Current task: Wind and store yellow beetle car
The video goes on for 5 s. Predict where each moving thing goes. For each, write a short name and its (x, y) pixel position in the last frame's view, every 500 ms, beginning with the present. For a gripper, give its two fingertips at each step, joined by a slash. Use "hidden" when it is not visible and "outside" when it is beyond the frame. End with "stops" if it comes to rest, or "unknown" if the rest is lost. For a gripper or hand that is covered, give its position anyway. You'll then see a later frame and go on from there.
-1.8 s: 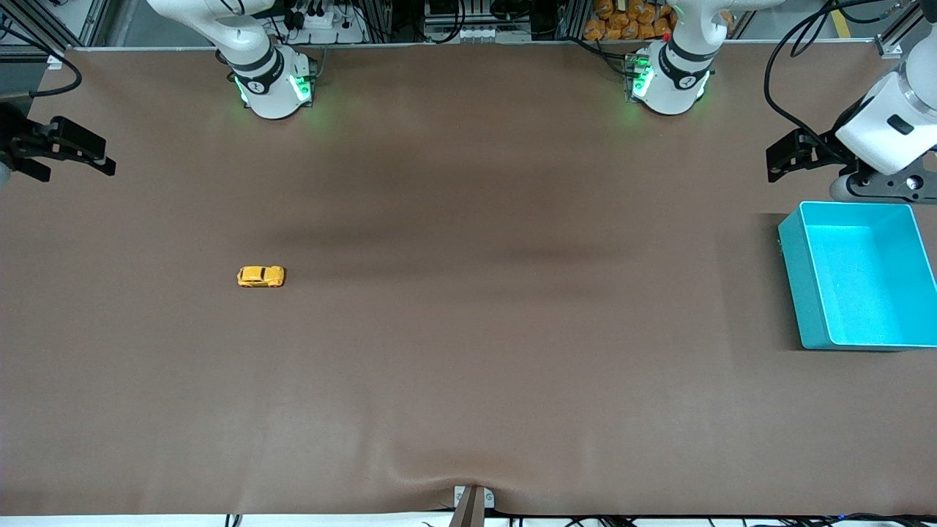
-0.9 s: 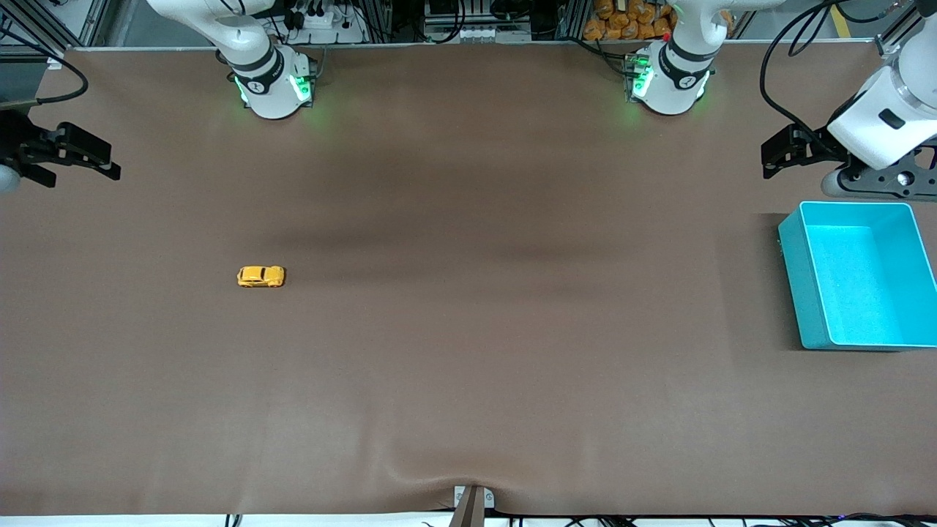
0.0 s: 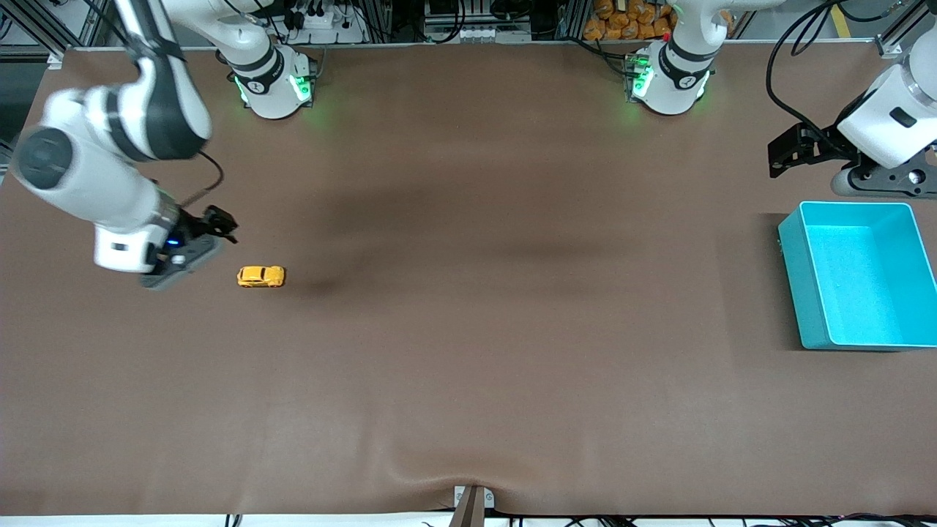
robot's left gripper: (775, 171)/(841, 174) (777, 171)/(842, 174) (778, 173)/(843, 175) (782, 179)/(847, 182) (794, 181)/(858, 183) (797, 182)/(861, 183) (807, 183)/(871, 183) stops
robot's right gripper: (190, 268)/(231, 241) (241, 287)/(260, 251) (256, 295)/(263, 258) (254, 295)/(258, 260) (248, 290)/(252, 263) (250, 290)/(254, 265) (254, 288)/(256, 264) (257, 285)/(259, 265) stops

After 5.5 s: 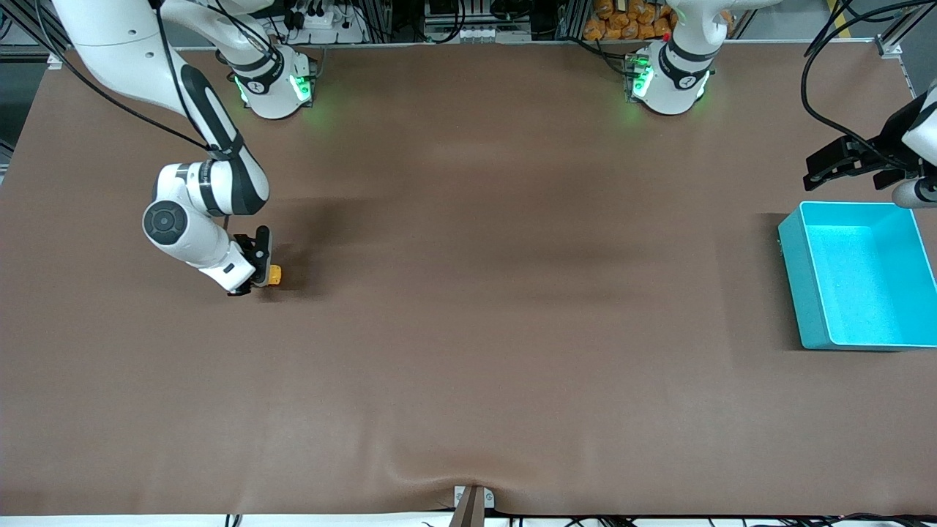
yellow toy beetle car: (259, 275) (249, 275) (238, 275) (224, 276) (211, 277) (203, 277) (195, 278) (188, 278) (183, 277) stops
robot's right gripper: (254, 285)/(255, 267) (244, 285)/(245, 268) (231, 286)/(233, 268) (218, 286)/(220, 269) (205, 287)/(207, 270) (195, 287)/(197, 270) (187, 287)/(189, 270) (181, 287)/(183, 270) (174, 287)/(177, 269) stops

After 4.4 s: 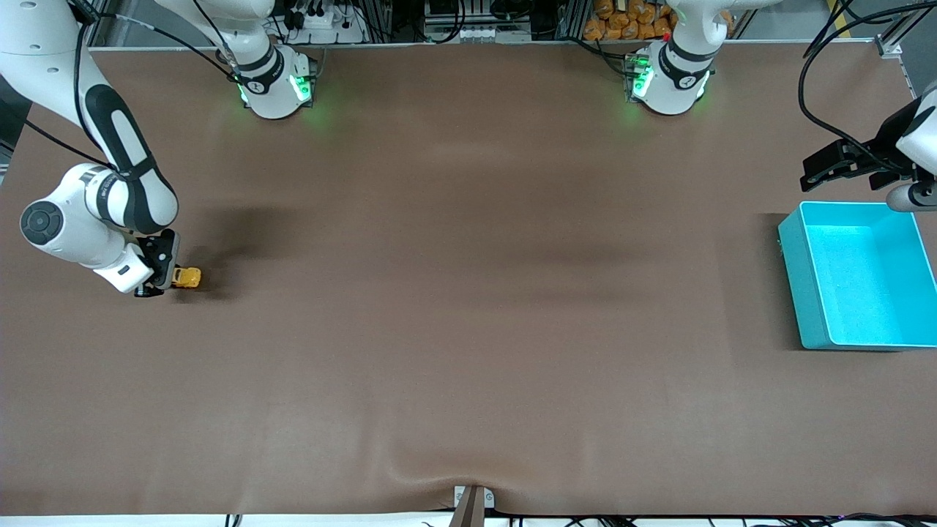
yellow toy beetle car: (179, 277) (178, 277) (177, 277) (178, 277) (293, 276) (511, 269) (695, 256) (743, 247) (754, 244) stops
robot's left gripper: (806, 185)/(869, 183) (806, 186)/(868, 184) (804, 186)/(866, 184) (803, 186)/(865, 184) (801, 186)/(863, 184) (798, 186)/(859, 185) (796, 186)/(857, 185) (786, 189)/(843, 184) (755, 231)/(796, 205) (752, 248)/(779, 214) (771, 267)/(782, 231)
robot's right gripper: (171, 286)/(174, 269) (171, 286)/(174, 269) (170, 286)/(173, 269) (169, 287)/(172, 268) (148, 295)/(153, 257) (132, 294)/(139, 255) (121, 292)/(129, 253) (118, 295)/(128, 255) (98, 313)/(120, 270) (93, 311)/(131, 270) (73, 260)/(124, 227)

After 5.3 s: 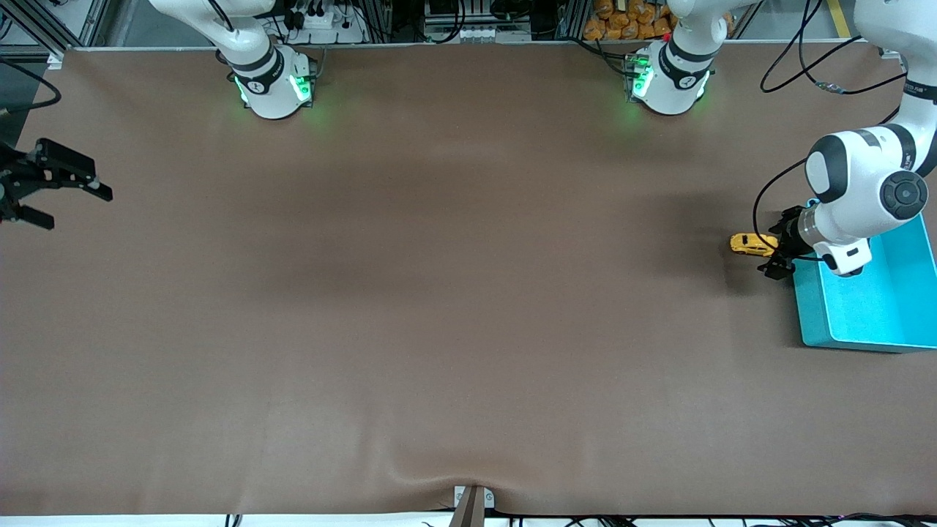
yellow toy beetle car: (754, 244) (754, 244) (754, 244) (754, 244) (754, 240) (758, 247) (775, 238) (846, 226) (869, 240) (865, 254) (856, 261)
robot's left gripper: (763, 268)/(772, 233) (765, 264)/(772, 229) (753, 259)/(760, 226) (757, 257)/(764, 224) (760, 250)/(762, 233) (764, 256)/(767, 240) (780, 249)/(787, 232) (845, 233)/(861, 222) (879, 243)/(900, 237) (857, 260)/(877, 256) (849, 265)/(869, 263)
robot's right gripper: (57, 223)/(110, 197) (51, 184)/(109, 171) (55, 167)/(115, 161) (55, 166)/(113, 162) (53, 165)/(110, 161) (49, 165)/(106, 162) (47, 168)/(105, 165) (54, 169)/(112, 165) (58, 171)/(116, 166) stops

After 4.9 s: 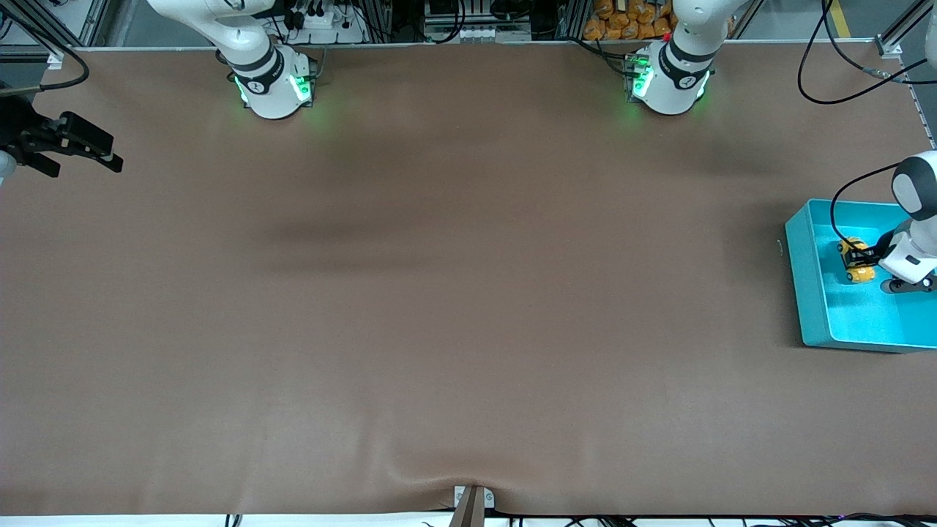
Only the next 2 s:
robot's left gripper: (850, 265)/(870, 262) (850, 267)/(876, 264) (872, 277)/(919, 269) (906, 262)/outside (926, 206)/outside

